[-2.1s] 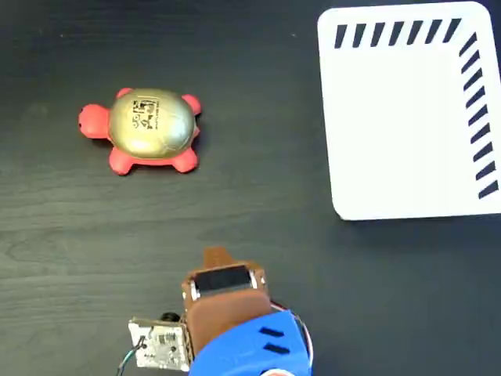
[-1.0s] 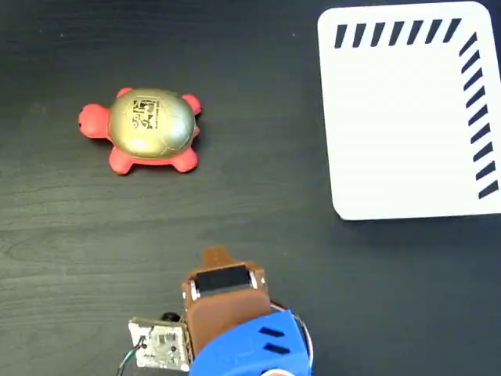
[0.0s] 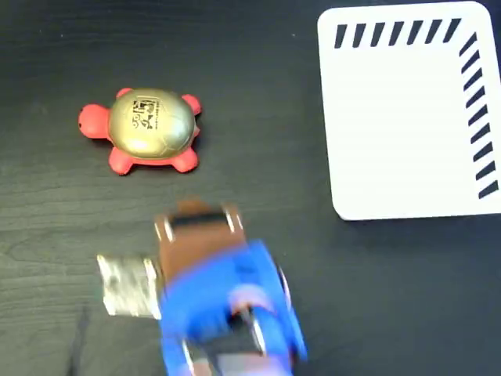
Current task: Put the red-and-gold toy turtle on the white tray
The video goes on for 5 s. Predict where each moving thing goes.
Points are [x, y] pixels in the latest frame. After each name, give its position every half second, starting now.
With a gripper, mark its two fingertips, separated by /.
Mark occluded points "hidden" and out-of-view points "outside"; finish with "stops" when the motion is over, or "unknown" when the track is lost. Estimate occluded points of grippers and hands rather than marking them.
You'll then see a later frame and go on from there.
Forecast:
brown robot gripper: [190, 201]/[193, 216] [171, 132]/[175, 177] [163, 114]/[169, 180] [160, 108]/[168, 190] [159, 107]/[168, 191] [154, 104]/[164, 183] [154, 96]/[161, 174] [151, 95]/[158, 172] [152, 93]/[155, 170] [155, 94]/[150, 163] [156, 95]/[149, 155]

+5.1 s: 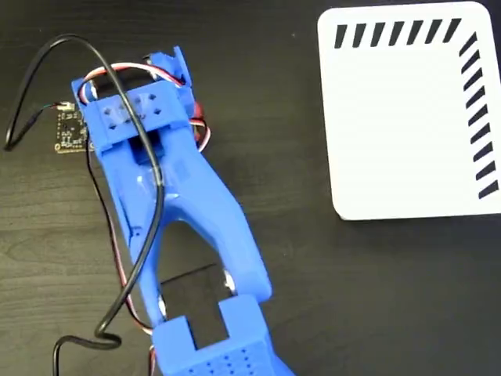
red-and-gold toy turtle: [144, 128] [151, 100] [240, 90] [335, 81] [404, 77] [404, 85] [403, 93] [402, 97] [401, 100] stops
brown robot gripper: [156, 95]/[149, 154] [162, 67]/[155, 129] [251, 58]/[241, 119] [347, 50]/[332, 111] [417, 46]/[399, 107] [417, 54]/[400, 116] [417, 62]/[400, 124] [419, 51]/[400, 121] [423, 38]/[401, 116] [426, 24]/[401, 111] [311, 25]/[299, 77]

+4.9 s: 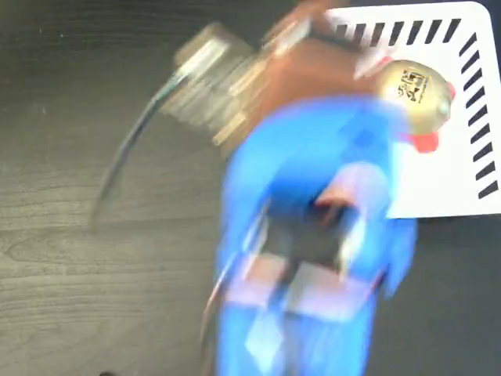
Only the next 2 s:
brown robot gripper: [327, 4]/[313, 61] [213, 156]/[216, 175] [222, 233]/[223, 241] [219, 240]/[221, 248] [216, 247]/[219, 255]

